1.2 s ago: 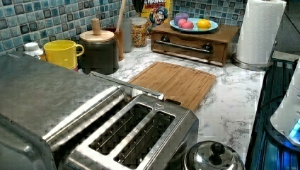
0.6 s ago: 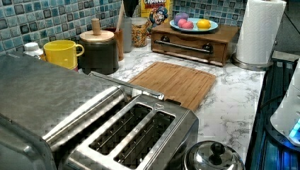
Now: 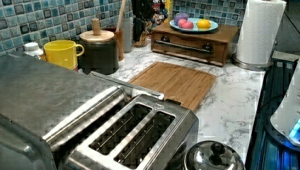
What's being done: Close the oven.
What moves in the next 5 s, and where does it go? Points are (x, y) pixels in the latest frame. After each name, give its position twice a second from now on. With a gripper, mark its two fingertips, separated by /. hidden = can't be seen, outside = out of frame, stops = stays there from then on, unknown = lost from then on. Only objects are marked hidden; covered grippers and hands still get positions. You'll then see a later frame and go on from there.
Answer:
toaster oven door with metal handle: (116, 100) (116, 100) (116, 100) (116, 100) (116, 100) (116, 100) (116, 100) (115, 98) (111, 93) (102, 86) (90, 81)
black robot gripper: (135, 40)/(138, 41) (147, 54)/(151, 54) (140, 71)/(144, 73) (135, 88)/(139, 90) (136, 85)/(140, 87) (131, 93)/(135, 94) (128, 97)/(132, 98) (129, 96)/(133, 97) (124, 87)/(128, 88) (108, 76)/(112, 77) (90, 71)/(95, 72)

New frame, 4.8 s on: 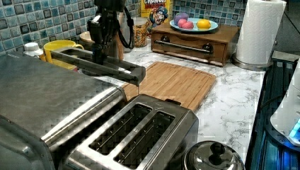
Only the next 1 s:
toaster oven door with metal handle: (94, 82) (86, 80) (85, 80)
black robot gripper: (95, 70)/(99, 71) (83, 72)/(88, 73) (79, 66)/(84, 67)

